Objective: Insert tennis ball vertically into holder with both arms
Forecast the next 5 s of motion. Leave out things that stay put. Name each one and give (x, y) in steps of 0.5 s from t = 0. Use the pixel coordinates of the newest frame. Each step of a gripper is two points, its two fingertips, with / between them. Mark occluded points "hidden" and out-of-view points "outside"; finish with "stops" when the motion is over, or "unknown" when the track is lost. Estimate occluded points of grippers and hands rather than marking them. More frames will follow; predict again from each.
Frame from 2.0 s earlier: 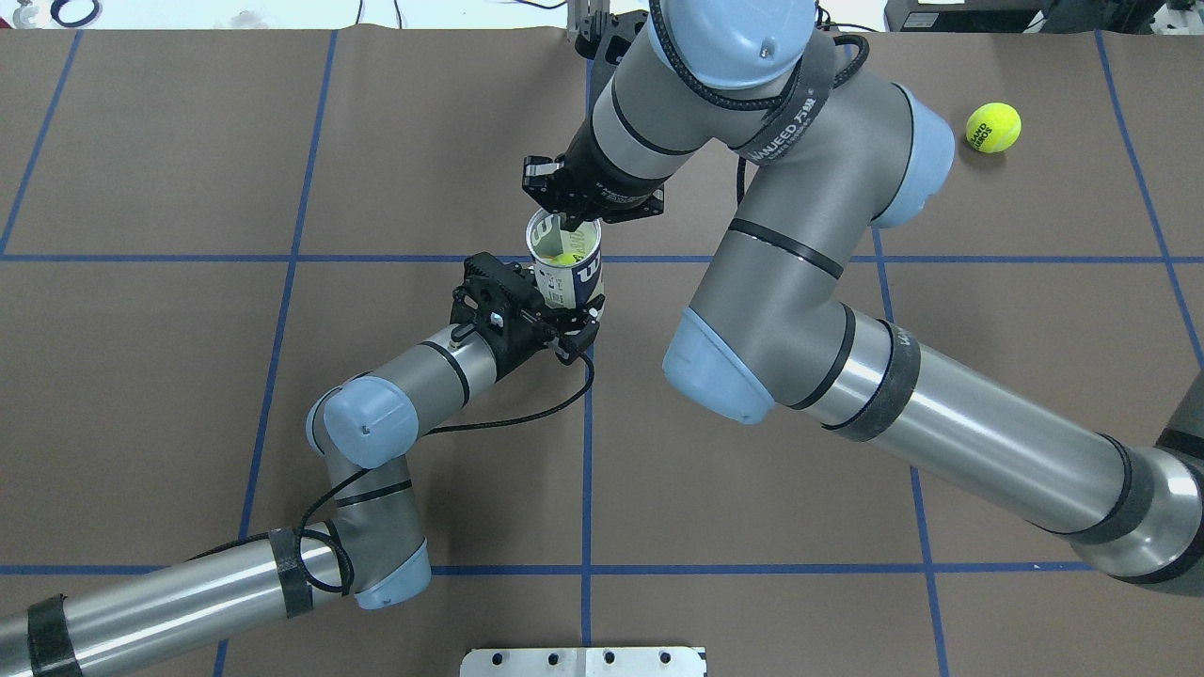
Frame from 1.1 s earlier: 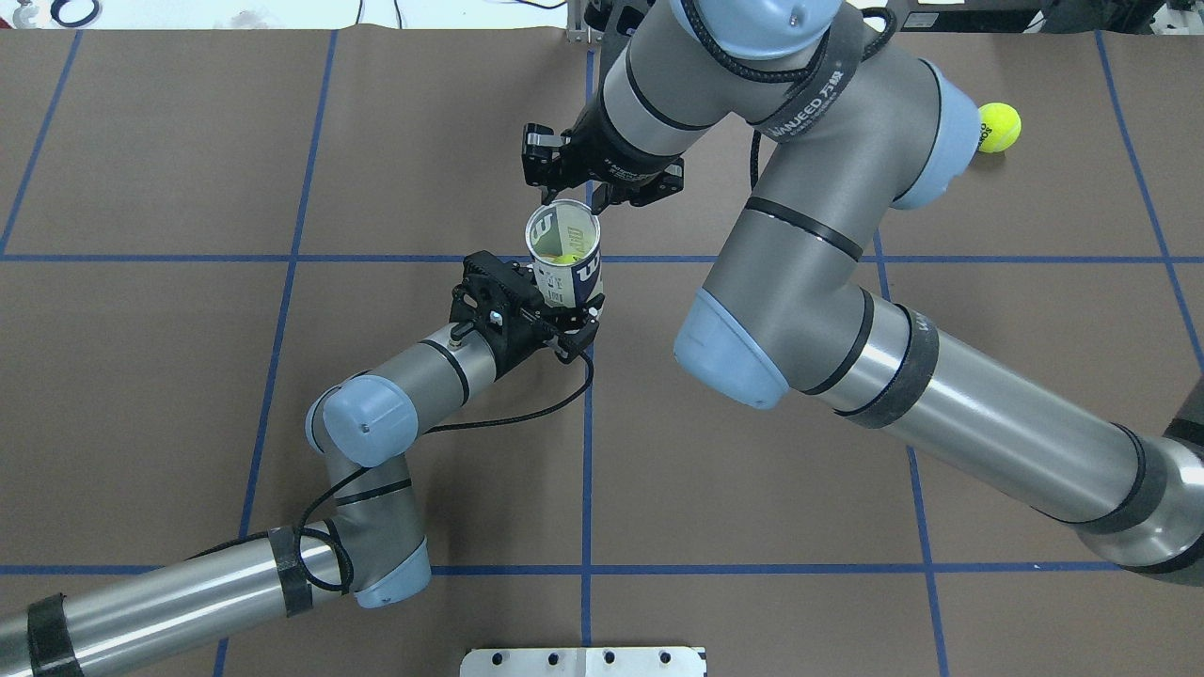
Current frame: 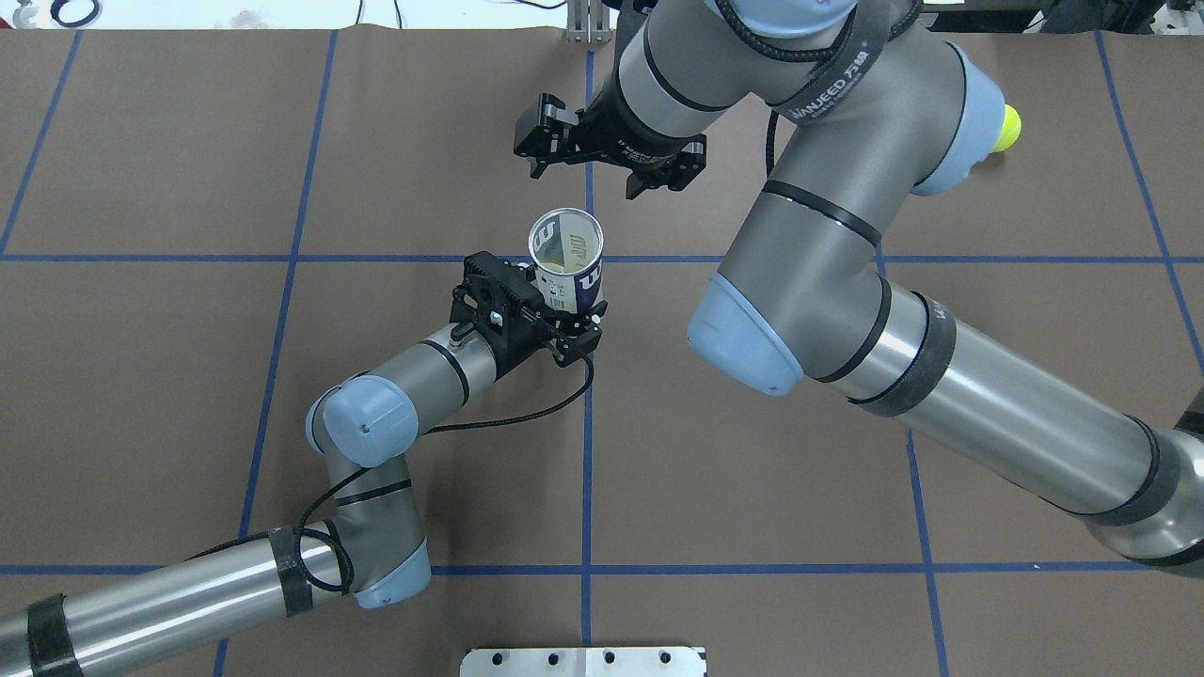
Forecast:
yellow tennis ball: (993, 128) (993, 128) (993, 128) (993, 128) (993, 128) (993, 128) (993, 128) (992, 125) (958, 106) (874, 64) (790, 23)
robot's right gripper: (539, 171)/(626, 189) (595, 126)/(679, 150) (825, 56)/(901, 65) (920, 58)/(990, 52) (955, 81)/(1021, 68) (971, 114)/(1034, 96) (969, 136)/(1031, 117) (970, 138)/(1032, 119) (965, 112)/(1009, 99) (905, 28)/(950, 24) outside/(827, 4)

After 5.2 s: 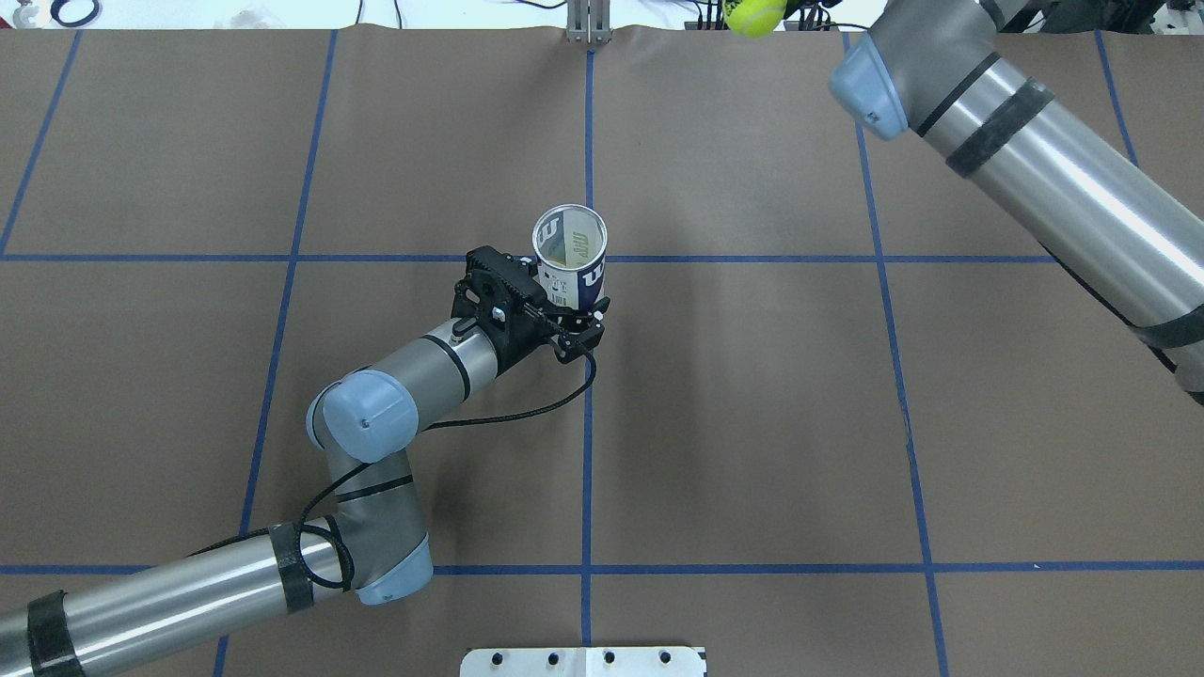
yellow tennis ball: (754, 6) (667, 32) (623, 61) (588, 104) (567, 174) (562, 217) (566, 226) (568, 273) stops
robot's left gripper: (552, 260)/(605, 301) (550, 265)/(603, 306) (549, 266)/(602, 307) (551, 270)/(603, 311) (551, 272)/(604, 313) (552, 275)/(604, 316) (552, 275)/(604, 316) (551, 275)/(603, 317) (547, 276)/(599, 318) (518, 282)/(570, 324) (460, 319)/(506, 368)
robot's right gripper: outside/(780, 13) (636, 20)/(691, 44) (595, 46)/(652, 72) (555, 103)/(614, 127) (533, 178)/(594, 199) (532, 207)/(592, 226) (537, 211)/(599, 230) (526, 203)/(612, 229) (524, 200)/(611, 228) (530, 197)/(616, 224) (559, 156)/(646, 189)

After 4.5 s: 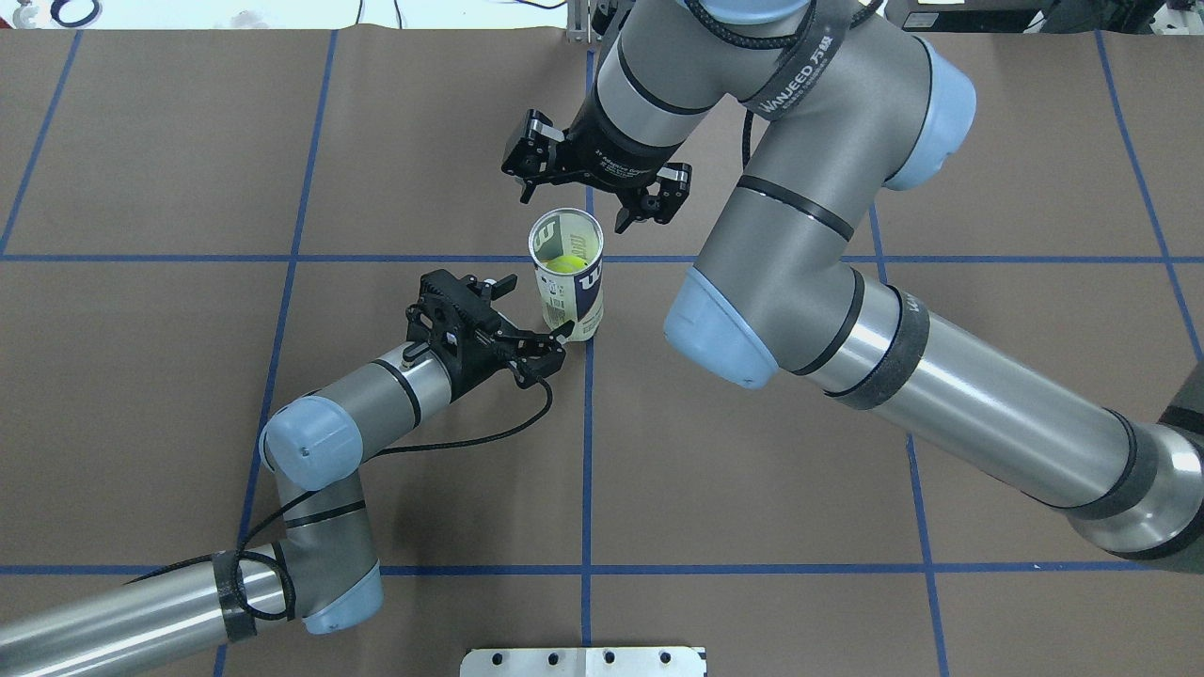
robot's left gripper: (517, 282)/(569, 325) (459, 320)/(505, 369) (395, 283)/(440, 330) (285, 194)/(338, 227) (157, 127)/(219, 155) (50, 118)/(123, 136) outside/(53, 134) outside outside outside outside
robot's right gripper: (530, 197)/(616, 224) (560, 155)/(647, 188) (708, 77)/(792, 126) (848, 86)/(926, 124) (1028, 140)/(1097, 140) outside outside outside outside outside outside

